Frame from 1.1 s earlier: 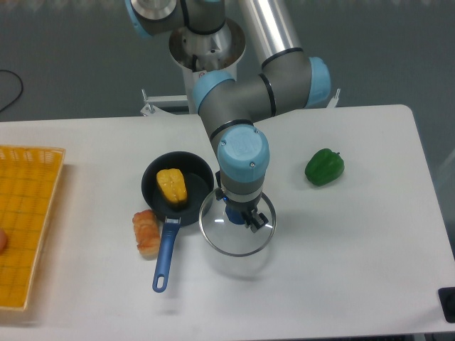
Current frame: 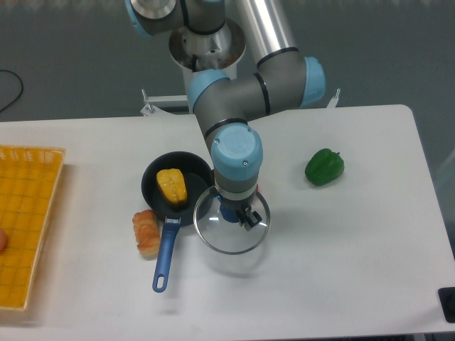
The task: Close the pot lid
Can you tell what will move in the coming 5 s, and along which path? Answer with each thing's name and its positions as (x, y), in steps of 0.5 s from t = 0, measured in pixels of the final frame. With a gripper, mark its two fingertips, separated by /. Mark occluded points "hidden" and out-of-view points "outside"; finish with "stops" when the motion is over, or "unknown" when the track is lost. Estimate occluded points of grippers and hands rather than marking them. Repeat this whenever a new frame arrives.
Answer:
glass lid with blue knob: (232, 220) (216, 209) (201, 198) (186, 188) (181, 186) (177, 184) (176, 184) (176, 182) (174, 180) stops
gripper: (244, 221)/(230, 202) (234, 208)/(221, 188) (211, 199)/(200, 179) (192, 190)/(182, 170) (189, 188)/(179, 168) (183, 188)/(174, 167) (180, 187)/(172, 166) (182, 187)/(174, 167) (179, 184)/(171, 163) stops

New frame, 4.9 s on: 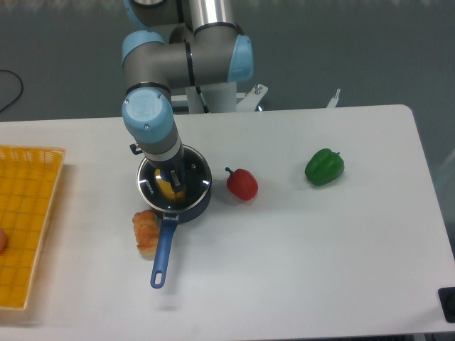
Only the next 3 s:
gripper: (178, 182)/(170, 161) (178, 184)/(170, 162) (178, 184)/(170, 162) (179, 186)/(170, 161) (178, 187)/(168, 160) (187, 190)/(173, 155) (245, 191)/(230, 154)

